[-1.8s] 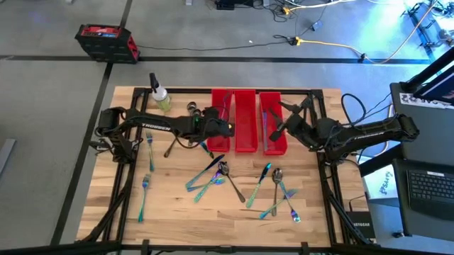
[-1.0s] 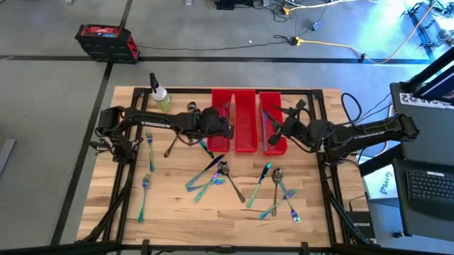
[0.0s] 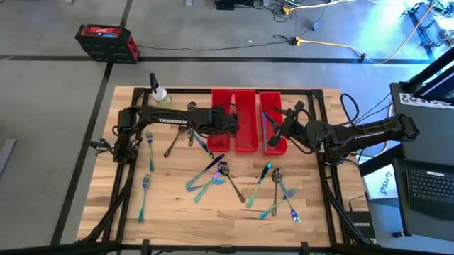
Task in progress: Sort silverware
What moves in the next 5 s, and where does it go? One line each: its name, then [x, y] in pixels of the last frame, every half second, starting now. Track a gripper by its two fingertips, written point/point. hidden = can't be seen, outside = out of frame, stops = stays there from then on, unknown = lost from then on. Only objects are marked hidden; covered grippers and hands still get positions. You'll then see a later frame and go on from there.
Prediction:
robot's left gripper: [220, 125]/[220, 125] [225, 126]/[225, 126] [230, 131]/[230, 131] [229, 131]/[230, 131] [228, 132]/[233, 133] [226, 120]/[232, 122] [213, 119]/[216, 124] [212, 158]/[212, 161] [199, 180]/[199, 180] [192, 186]/[192, 186] [188, 194]/[188, 194]
robot's right gripper: [265, 113]/[270, 107] [264, 114]/[269, 108] [264, 114]/[269, 108] [264, 114]/[269, 108] [264, 114]/[269, 108] [269, 104]/[274, 98] [260, 124]/[263, 118] [239, 143]/[242, 138] [223, 175]/[225, 170] [217, 180]/[217, 180] [219, 176]/[219, 176]

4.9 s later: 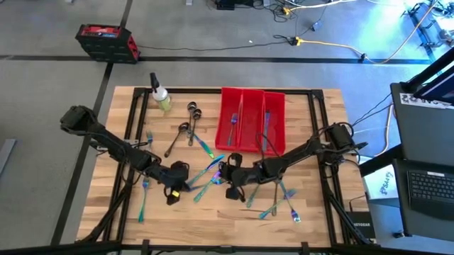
robot's left gripper: [189, 191]/[189, 191] [187, 195]/[187, 195] [185, 194]/[185, 194] [184, 189]/[184, 189] [183, 188]/[187, 193] [183, 190]/[189, 196] [190, 183]/[196, 188] [191, 183]/[197, 187] [195, 174]/[201, 177] [195, 176]/[202, 178] [196, 179]/[203, 181]

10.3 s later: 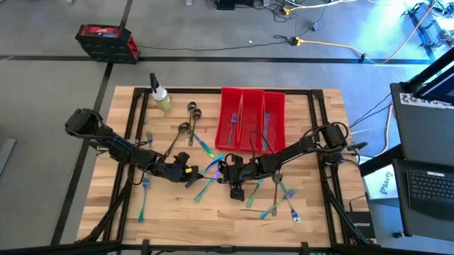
iridescent fork: [207, 178] [208, 180] [209, 180] [212, 164] [216, 132] [218, 111] [222, 110] [226, 119] [227, 127] stops
robot's left gripper: [203, 177]/[203, 177] [203, 176]/[203, 176] [200, 182]/[200, 182] [202, 166]/[202, 166] [208, 133]/[208, 133] [214, 106]/[214, 106] [221, 108]/[221, 108] [226, 115]/[226, 115] [227, 122]/[227, 122] [226, 120]/[226, 120] [227, 117]/[227, 117]
robot's right gripper: [225, 181]/[225, 181] [221, 175]/[222, 171] [225, 152]/[227, 147] [248, 141]/[251, 136] [255, 134]/[258, 130] [260, 133]/[263, 129] [266, 136]/[268, 132] [269, 138]/[271, 134] [271, 133]/[274, 129] [274, 131]/[276, 127] [275, 131]/[277, 127]

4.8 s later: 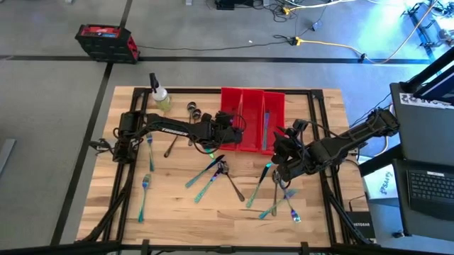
robot's left gripper: [228, 118]/[228, 118] [231, 121]/[231, 121] [232, 124]/[232, 124] [230, 124]/[235, 126] [225, 115]/[230, 119] [215, 96]/[218, 103] [222, 108]/[223, 116] [210, 110]/[212, 118] [212, 125]/[213, 132] [210, 180]/[209, 183] [206, 195]/[206, 195]
robot's right gripper: [275, 131]/[277, 127] [275, 131]/[277, 127] [275, 131]/[277, 127] [275, 131]/[277, 127] [274, 135]/[276, 131] [268, 158]/[270, 153] [271, 157]/[272, 152] [270, 157]/[271, 153] [268, 159]/[269, 154] [265, 160]/[266, 155] [256, 162]/[256, 157]

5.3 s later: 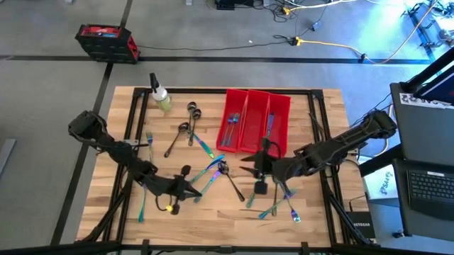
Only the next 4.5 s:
robot's left gripper: [202, 196]/[202, 196] [195, 197]/[195, 197] [197, 191]/[197, 191] [195, 191]/[195, 191] [195, 190]/[195, 190] [195, 189]/[195, 189] [195, 189]/[195, 189] [195, 189]/[195, 189] [193, 190]/[193, 194] [197, 196]/[195, 211]
robot's right gripper: [239, 166]/[240, 161] [221, 179]/[221, 174] [211, 186]/[209, 181] [211, 188]/[207, 182] [209, 187]/[206, 181] [208, 183]/[204, 176] [210, 183]/[207, 177] [213, 187]/[210, 181] [215, 192]/[212, 185] [214, 191]/[210, 185]

